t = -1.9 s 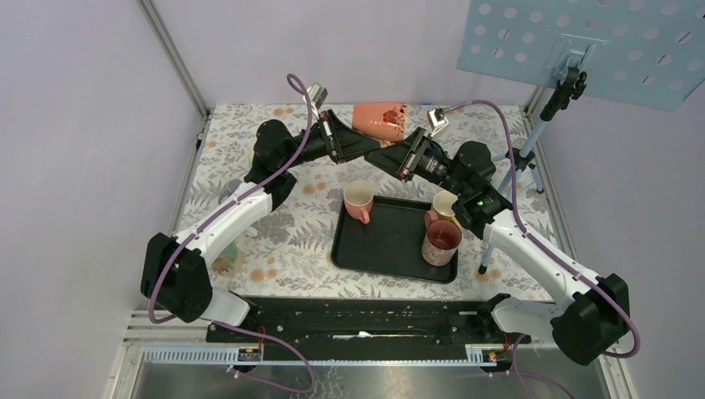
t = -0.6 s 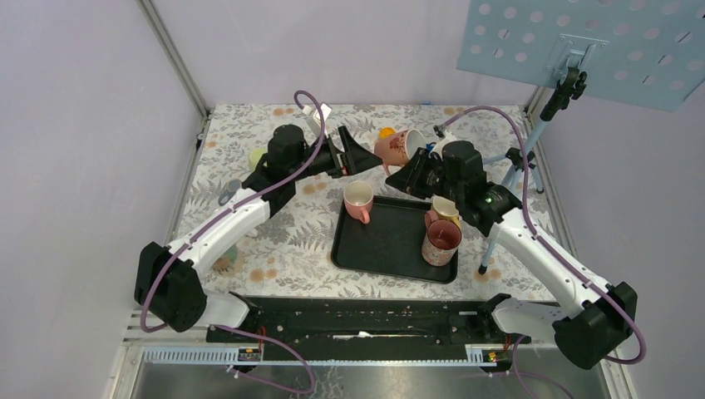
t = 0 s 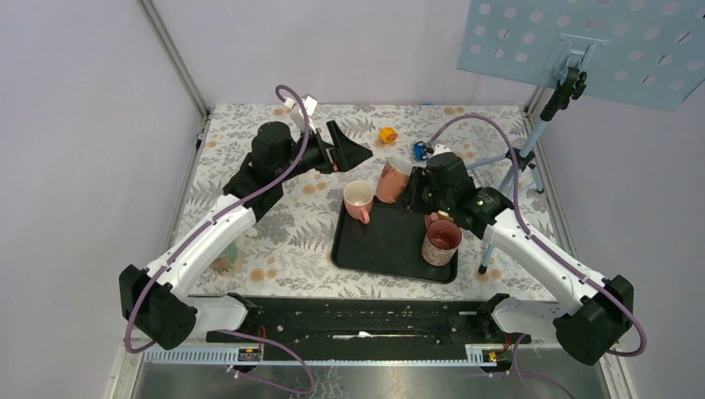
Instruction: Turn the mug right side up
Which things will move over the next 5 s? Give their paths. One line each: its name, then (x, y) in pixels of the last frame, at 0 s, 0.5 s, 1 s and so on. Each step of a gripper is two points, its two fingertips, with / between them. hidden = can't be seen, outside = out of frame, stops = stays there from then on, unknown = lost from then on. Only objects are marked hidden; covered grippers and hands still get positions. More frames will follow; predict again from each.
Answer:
salmon mug with flower print: (394, 181) (404, 206) (405, 217) (404, 224) (404, 225) (402, 227) (398, 232) (395, 235) (393, 238) stops
robot's left gripper: (351, 153)/(372, 152) (348, 156)/(369, 154) (346, 156)/(368, 154) (343, 158)/(366, 156) (330, 188)/(352, 183) (351, 255)/(354, 254) (377, 252)/(378, 252) (384, 253)/(384, 252) (386, 256)/(386, 256) (385, 262)/(385, 262) (383, 265)/(383, 265)
robot's right gripper: (397, 201)/(402, 201) (401, 211)/(406, 211) (393, 213)/(398, 212) (385, 220)/(389, 219) (382, 221)/(386, 221) (379, 226)/(383, 225) (376, 227)/(379, 226) (373, 232)/(376, 231) (370, 235)/(373, 235) (367, 240)/(370, 239) (366, 244)/(369, 243)

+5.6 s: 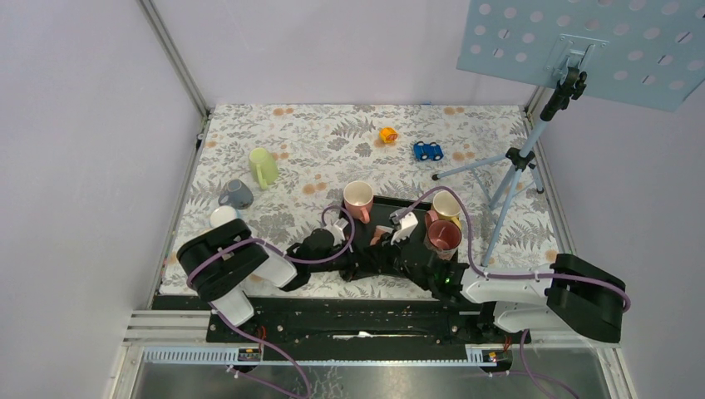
robot's left gripper: (381, 270)/(381, 270) (379, 268)/(379, 268) (378, 264)/(378, 264) (378, 261)/(378, 261) (379, 260)/(379, 260) (376, 260)/(376, 260) (376, 258)/(376, 258) (376, 251)/(376, 251) (373, 247)/(373, 247) (368, 232)/(368, 232) (363, 227)/(363, 227)

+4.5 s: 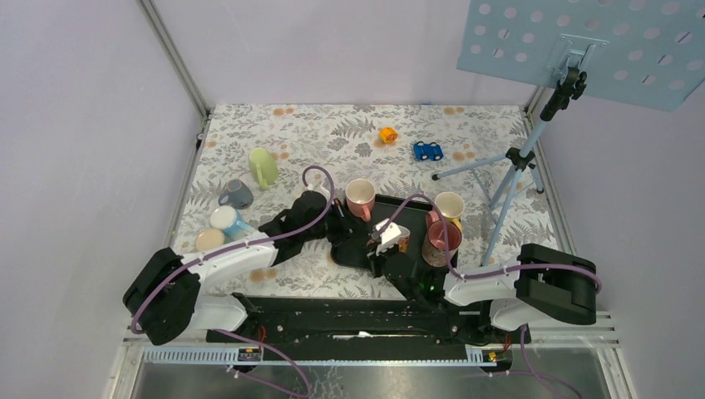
salmon mug with flower print: (392, 240) (398, 244) (403, 240) (406, 242) (407, 243) (409, 242) stops
robot's right gripper: (364, 247)/(367, 246) (369, 248)/(372, 246) (375, 243)/(378, 242) (377, 244)/(380, 243) (374, 246)/(383, 242) (374, 247)/(387, 241) (373, 255)/(394, 245) (373, 259)/(395, 249) (373, 263)/(396, 254) (373, 270)/(396, 259) (369, 280)/(396, 267)

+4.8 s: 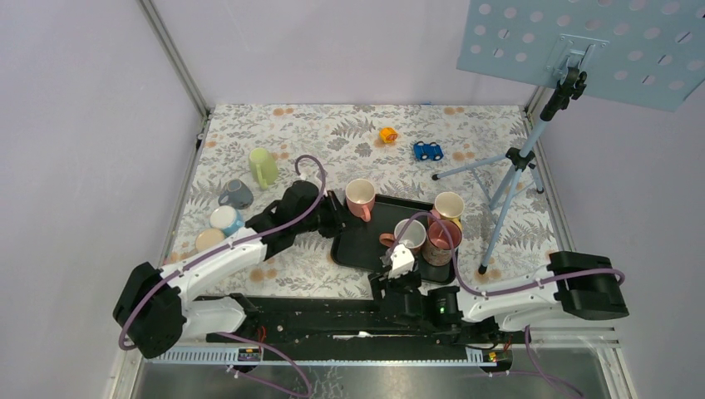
light green mug: (262, 166) (262, 166) (262, 166) (264, 168) (267, 167) (274, 164) (277, 161) (278, 153) (282, 141) (285, 128) (311, 118)
robot's left gripper: (359, 225)/(361, 224) (342, 214)/(352, 210) (284, 180)/(311, 165) (253, 173)/(282, 161) (252, 173)/(279, 165) (270, 168)/(287, 164) (271, 167)/(281, 164) (274, 168)/(281, 165) (276, 166)/(278, 165) (281, 149)/(284, 148) (314, 135)/(316, 134)
robot's right gripper: (371, 278)/(396, 266) (366, 266)/(397, 252) (367, 221)/(398, 210) (363, 222)/(390, 210) (363, 223)/(390, 210) (365, 222)/(392, 209) (365, 223)/(391, 211) (364, 225)/(390, 212) (363, 223)/(389, 212) (353, 212)/(378, 204) (349, 179)/(368, 178)

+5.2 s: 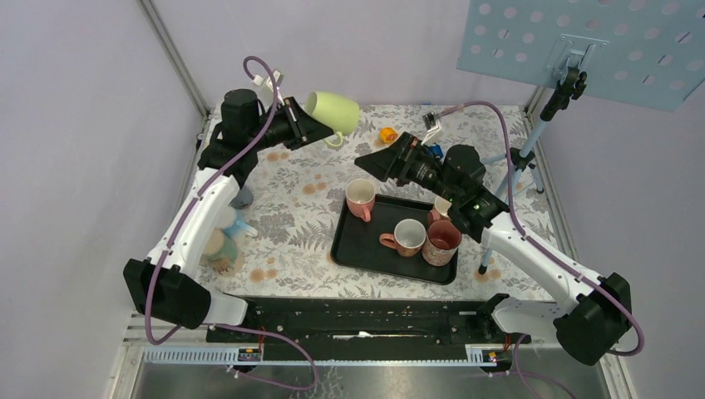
light green mug: (333, 114) (351, 108) (362, 111) (365, 110) (365, 110) (362, 118) (369, 130) (372, 151) (365, 185) (351, 215) (352, 224)
robot's left gripper: (330, 131)/(332, 130) (348, 127)/(348, 126) (358, 132)/(358, 131) (362, 131)/(362, 130) (362, 132)/(363, 131) (357, 138)/(366, 133) (341, 143)/(358, 139) (326, 149)/(348, 145) (316, 149)/(340, 144) (294, 150)/(323, 142) (286, 148)/(316, 140)
robot's right gripper: (356, 159)/(370, 162) (352, 150)/(361, 155) (352, 139)/(355, 144) (351, 140)/(352, 143) (351, 142)/(351, 143) (352, 149)/(353, 150) (360, 160)/(362, 161) (369, 179)/(372, 180) (367, 215)/(370, 214) (358, 244)/(362, 242) (360, 250)/(364, 249)

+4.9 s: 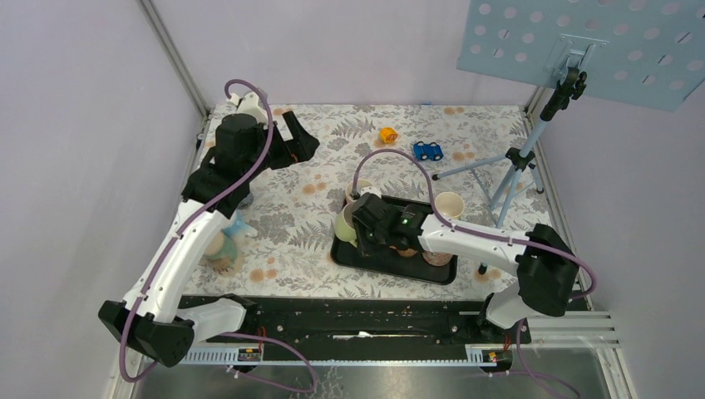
robot's left gripper: (287, 148)/(317, 141) (283, 147)/(313, 139) (281, 147)/(311, 139) (281, 148)/(310, 140) (281, 148)/(311, 140) (282, 148)/(311, 140) (282, 148)/(311, 141) (278, 156)/(307, 147) (239, 194)/(269, 174) (237, 226)/(259, 200) (240, 238)/(257, 212)
robot's right gripper: (360, 249)/(363, 248) (361, 251)/(365, 249) (364, 249)/(368, 248) (367, 249)/(371, 247) (364, 247)/(368, 246) (362, 246)/(369, 243) (356, 242)/(368, 238) (349, 237)/(373, 229) (343, 233)/(372, 221) (347, 233)/(376, 221) (358, 225)/(387, 215)

